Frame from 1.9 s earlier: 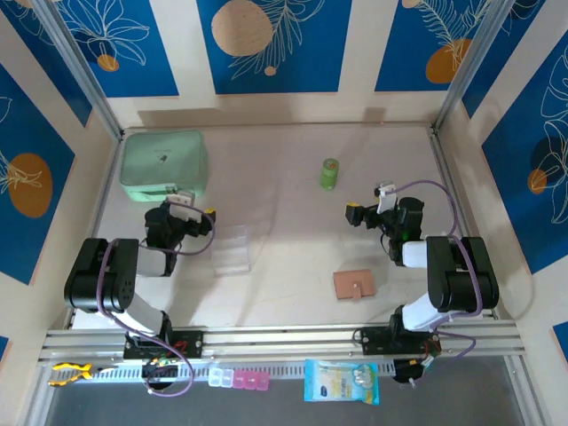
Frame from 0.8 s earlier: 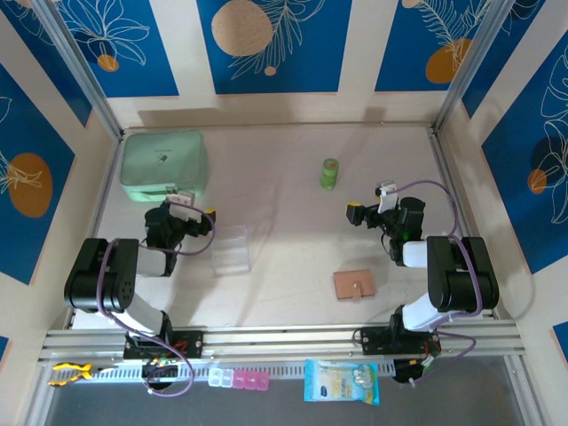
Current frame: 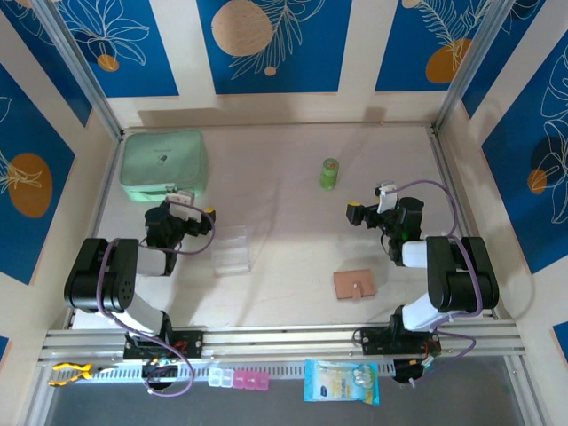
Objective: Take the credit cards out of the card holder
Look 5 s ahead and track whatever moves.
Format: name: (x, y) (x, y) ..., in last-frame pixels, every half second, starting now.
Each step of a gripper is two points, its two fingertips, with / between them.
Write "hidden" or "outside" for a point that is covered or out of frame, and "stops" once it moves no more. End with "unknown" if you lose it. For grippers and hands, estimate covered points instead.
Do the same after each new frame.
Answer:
clear plastic tray: (231, 250) (231, 250) (231, 250) (231, 250) (231, 250) (231, 250) (232, 249) (241, 241) (270, 222) (279, 210) (285, 201)
robot's left gripper: (182, 201)/(210, 208) (167, 197)/(198, 200) (151, 199)/(181, 190) (179, 226)/(199, 219) (196, 235)/(212, 230) (207, 238)/(215, 237) (211, 236)/(212, 236) (220, 227)/(221, 227) (254, 205)/(255, 205) (263, 192)/(263, 192) (268, 188)/(269, 188)
robot's right gripper: (350, 203)/(376, 196) (343, 196)/(371, 189) (332, 213)/(360, 206) (327, 227)/(355, 222) (324, 232)/(353, 227) (325, 234)/(353, 229) (325, 234)/(353, 229) (327, 234)/(356, 230) (337, 231)/(366, 228) stops

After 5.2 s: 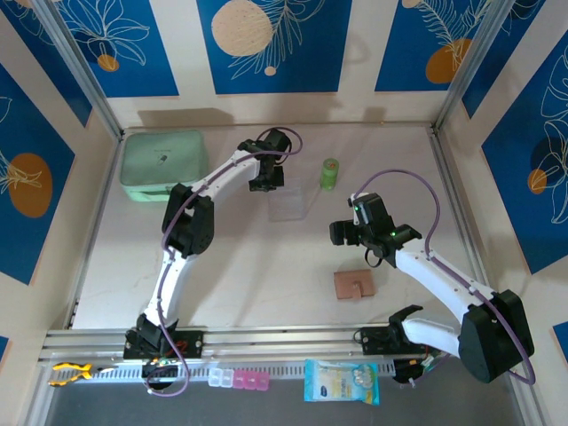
robot's left gripper: (269, 188)/(269, 188) (268, 188)/(270, 188) (270, 187)/(273, 187) (269, 188)/(273, 187) (269, 186)/(273, 186) (260, 179)/(268, 179) (235, 188)/(245, 190) (217, 194)/(228, 198) (211, 205)/(223, 210) stops
robot's right gripper: (339, 229)/(368, 225) (338, 230)/(367, 226) (338, 230)/(368, 226) (338, 230)/(368, 227) (339, 231)/(369, 228) (346, 234)/(375, 248) (349, 257)/(363, 287) (354, 266)/(361, 298) (361, 268)/(368, 298) stops

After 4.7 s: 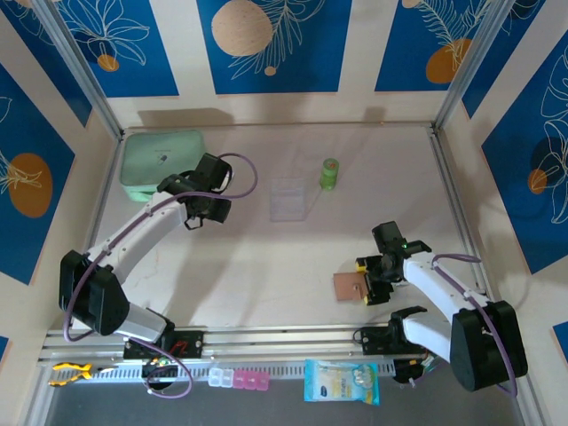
brown leather card holder: (354, 286) (350, 280) (317, 267) (289, 264) (281, 269) stops
robot's left gripper: (208, 206)/(220, 210) (205, 205)/(218, 209) (205, 205)/(218, 209) (204, 204)/(217, 209) (203, 204)/(216, 209) (202, 204)/(216, 208) (216, 205)/(226, 206) (243, 237)/(243, 237) (265, 259)/(266, 259) (266, 266)/(267, 266) (267, 266)/(267, 266)
robot's right gripper: (361, 273)/(368, 297) (357, 266)/(366, 288) (321, 250)/(339, 264) (276, 253)/(298, 256) (270, 261)/(294, 259) (269, 262)/(296, 258) (270, 254)/(297, 251) (280, 263)/(303, 261) (287, 267)/(300, 267) (282, 265)/(293, 264) (281, 268)/(291, 267)

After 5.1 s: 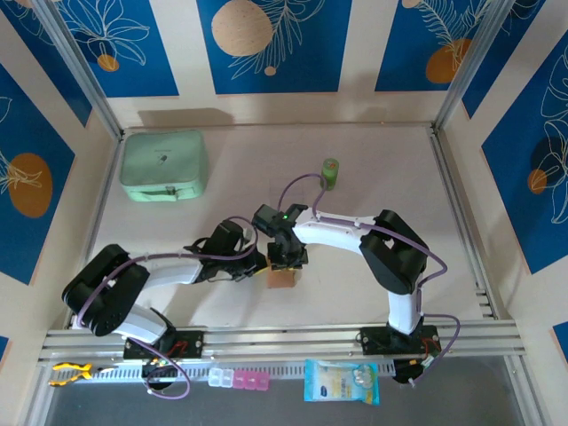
robot's left gripper: (267, 266)/(267, 266) (271, 268)/(271, 268) (271, 268)/(271, 268) (270, 269)/(270, 269) (270, 267)/(270, 267) (270, 266)/(270, 266) (269, 266)/(269, 265) (269, 265)/(269, 265) (268, 262)/(269, 262) (263, 258)/(265, 258) (255, 257)/(258, 255)
robot's right gripper: (281, 268)/(291, 267) (283, 268)/(289, 268) (284, 268)/(288, 268) (285, 267)/(291, 266) (294, 264)/(301, 263) (297, 267)/(304, 267) (297, 269)/(302, 269) (298, 269)/(301, 268) (299, 267)/(300, 267) (302, 265)/(303, 265) (294, 258)/(295, 258)

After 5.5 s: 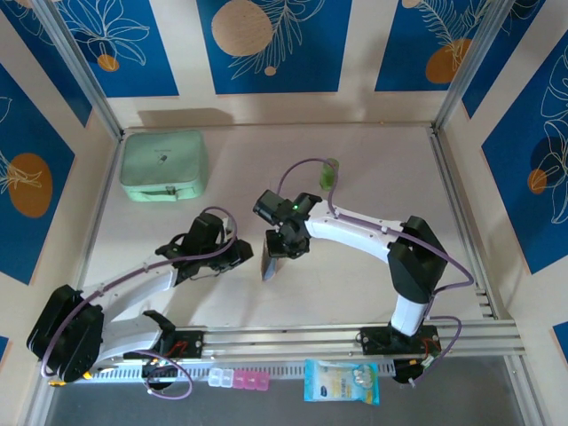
robot's left gripper: (248, 255)/(252, 253) (246, 257)/(250, 255) (245, 257)/(249, 255) (245, 258)/(249, 256) (251, 263)/(252, 263) (253, 266)/(253, 265) (252, 268)/(253, 267) stops
robot's right gripper: (282, 254)/(284, 254) (280, 253)/(281, 253) (278, 253)/(279, 253) (275, 251)/(277, 251) (294, 254)/(296, 254) (306, 260)/(307, 259) (309, 263)/(311, 263) (310, 263)/(317, 262) (316, 257)/(328, 256) (320, 264)/(336, 263) (322, 263)/(338, 262)

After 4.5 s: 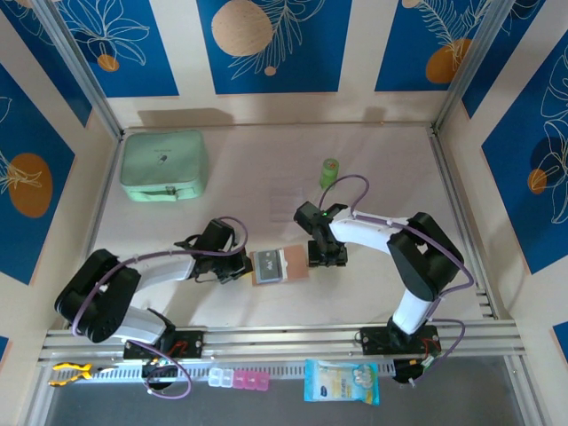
robot's right gripper: (320, 264)/(336, 263) (322, 263)/(338, 262) (298, 245)/(315, 243) (291, 258)/(312, 254) (295, 262)/(316, 259) (295, 263)/(316, 261) (295, 262)/(316, 261) (286, 255)/(305, 255) (274, 260)/(288, 262) (273, 260)/(281, 261) (275, 262)/(282, 263)

